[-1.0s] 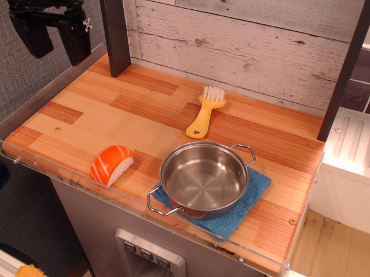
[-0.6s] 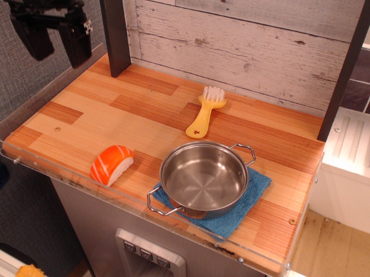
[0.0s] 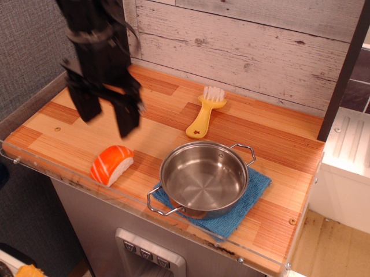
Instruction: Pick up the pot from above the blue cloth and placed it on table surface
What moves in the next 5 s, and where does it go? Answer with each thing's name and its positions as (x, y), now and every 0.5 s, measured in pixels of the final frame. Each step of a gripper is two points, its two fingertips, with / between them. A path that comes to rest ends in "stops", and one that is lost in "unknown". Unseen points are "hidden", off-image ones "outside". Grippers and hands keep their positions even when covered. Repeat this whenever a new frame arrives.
steel pot with two handles: (203, 180) (203, 180) (203, 180) (201, 179) (198, 178) (191, 91) (144, 70) (148, 85) (143, 89) stops
black robot gripper: (92, 118)/(128, 134) (118, 138)/(152, 156) (143, 159)/(176, 178) (156, 166)/(169, 174) (158, 164)/(166, 169) (151, 103)/(159, 106) (108, 68)/(116, 70) (114, 84)/(124, 87) (110, 94)/(124, 96) (88, 58)/(118, 64) (67, 57)/(98, 65)

